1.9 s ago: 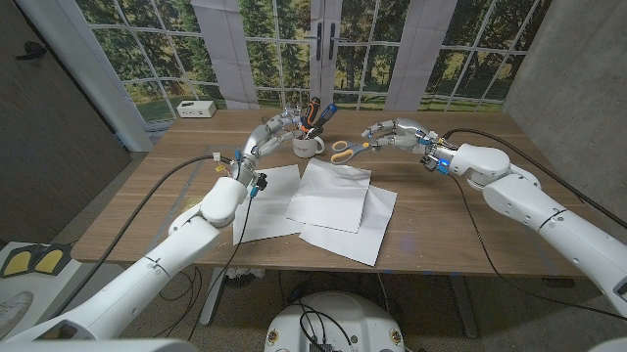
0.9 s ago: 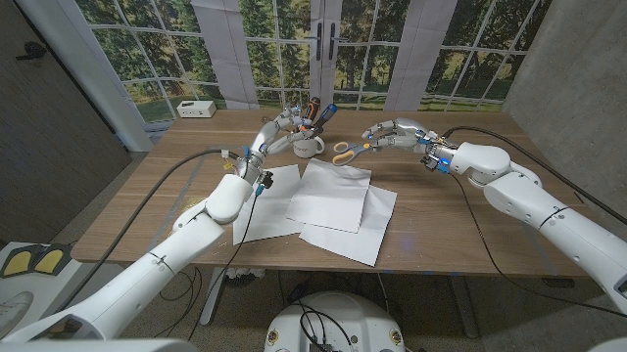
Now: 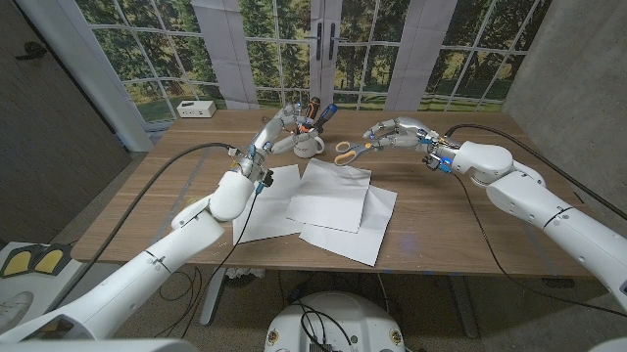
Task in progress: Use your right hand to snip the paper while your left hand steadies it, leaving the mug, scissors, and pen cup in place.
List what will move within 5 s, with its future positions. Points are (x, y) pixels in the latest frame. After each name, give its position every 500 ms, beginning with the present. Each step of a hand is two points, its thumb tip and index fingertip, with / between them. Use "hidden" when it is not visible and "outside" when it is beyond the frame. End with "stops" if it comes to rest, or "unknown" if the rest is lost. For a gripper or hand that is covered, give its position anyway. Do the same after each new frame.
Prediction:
left robot hand: (308, 136)/(312, 121) (305, 135)/(307, 120) (313, 132)/(305, 117) (319, 129)/(308, 115) (320, 129)/(313, 117) (319, 131)/(314, 120) (311, 133)/(315, 122) (313, 136)/(319, 125) (321, 139)/(325, 127) (329, 143)/(331, 129) (334, 145)/(334, 132)

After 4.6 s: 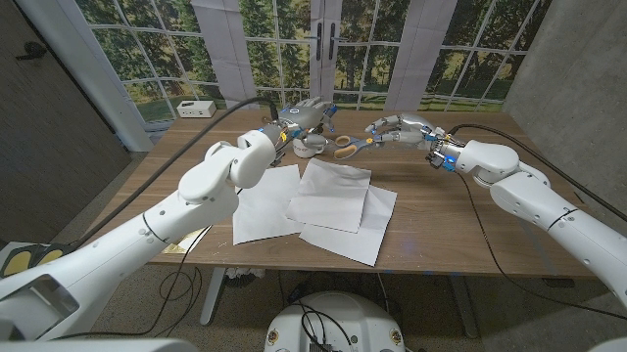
left robot hand: (330, 144)/(332, 129) (335, 146)/(335, 133) (336, 148)/(337, 134) (339, 150)/(338, 135) (341, 150)/(339, 135) (343, 150)/(340, 136) (344, 151)/(342, 137) (345, 152)/(343, 137) (347, 152)/(345, 137) stops

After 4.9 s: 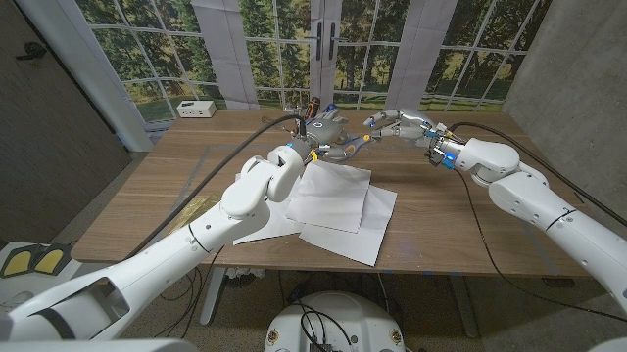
gray and orange scissors: (359, 142) (359, 142) (361, 139) (364, 139) (364, 139) (364, 139) (363, 137) (362, 135) (363, 135) (365, 131) (365, 121)
left robot hand: (348, 154)/(349, 138) (347, 154)/(351, 139) (348, 151)/(348, 136) (349, 150)/(349, 136) (350, 151)/(350, 136) (350, 151)/(350, 136) (348, 150)/(348, 136) (346, 150)/(343, 136) (346, 149)/(342, 136) (348, 146)/(344, 133) (348, 140)/(346, 128)
right robot hand: (372, 134)/(364, 123) (372, 135)/(365, 123) (375, 133)/(369, 121) (378, 132)/(372, 119) (378, 132)/(372, 119) (378, 132)/(372, 119) (377, 130)/(371, 117) (380, 122)/(368, 110) (391, 106)/(371, 103) (395, 100)/(374, 103) (401, 97)/(378, 102)

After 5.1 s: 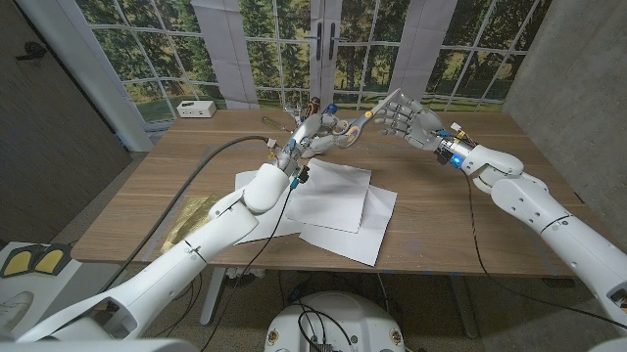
gray and orange scissors: (365, 118) (363, 110) (362, 101) (354, 91) (346, 81) (338, 74) (329, 72) (329, 81) (332, 90) stops
left robot hand: (348, 139)/(347, 126) (350, 133)/(348, 121) (351, 125)/(347, 114) (347, 117)/(342, 107) (342, 109)/(336, 100) (338, 103)/(336, 97) (334, 100)/(343, 100) (327, 86)/(348, 98) (328, 85)/(355, 101) (330, 89)/(360, 104) (333, 96)/(362, 106)

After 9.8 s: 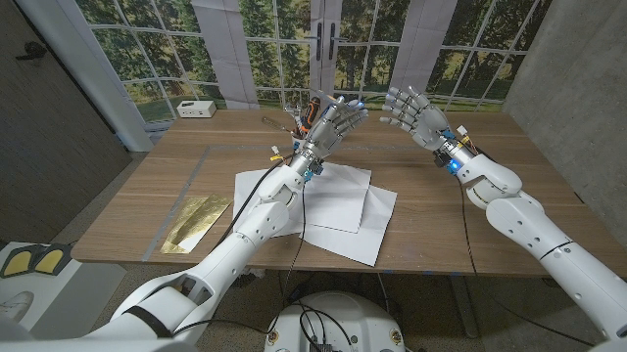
left robot hand: (342, 99)/(356, 103) (340, 97)/(355, 103) (333, 93)/(354, 102) (335, 93)/(354, 99) (340, 95)/(357, 96) (345, 97)/(357, 97) (345, 99)/(358, 102) (344, 101)/(353, 109) (342, 101)/(350, 110) (336, 100)/(346, 111) (332, 97)/(345, 111)

